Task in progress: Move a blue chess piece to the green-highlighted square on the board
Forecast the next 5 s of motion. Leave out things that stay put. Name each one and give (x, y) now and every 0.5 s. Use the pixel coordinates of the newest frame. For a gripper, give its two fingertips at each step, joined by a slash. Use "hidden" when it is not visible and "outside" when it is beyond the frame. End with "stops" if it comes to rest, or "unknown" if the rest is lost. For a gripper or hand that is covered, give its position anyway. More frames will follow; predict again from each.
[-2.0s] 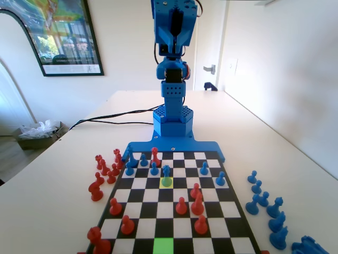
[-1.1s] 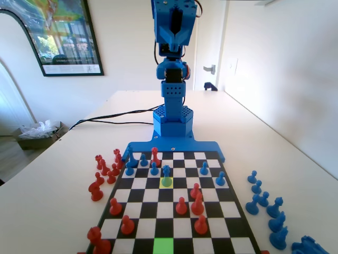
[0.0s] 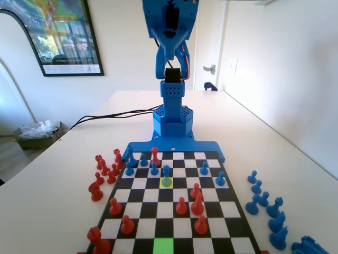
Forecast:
blue chess queen: (166, 177) (166, 177) (166, 177) (166, 177) (166, 177) (166, 177) (166, 177) (166, 177) (167, 174) (168, 170) (169, 165)
gripper: (165, 82)/(165, 82) (160, 120)/(164, 120) (164, 153)/(172, 152) (166, 171)/(173, 170) (164, 177)/(170, 177) (163, 180)/(170, 179) (163, 183)/(170, 182) (164, 184)/(170, 183) (163, 187)/(168, 186) (163, 183)/(166, 182) (166, 171)/(170, 171)

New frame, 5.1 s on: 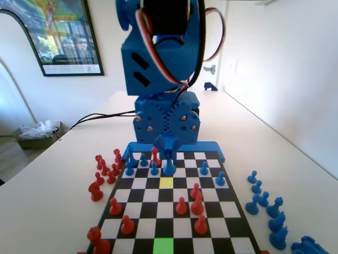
blue chess queen: (169, 164) (165, 193) (160, 222) (159, 241) (162, 243) stops
gripper: (166, 174)/(170, 174) (155, 218)/(160, 218) (149, 249)/(154, 250) outside outside outside outside outside (164, 235)/(164, 235) (173, 131)/(173, 131) (175, 73)/(175, 73)

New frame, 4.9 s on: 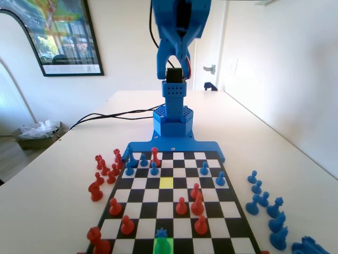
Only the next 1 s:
gripper: (177, 74)/(177, 74) (172, 74)/(172, 74) (170, 65)/(170, 65)

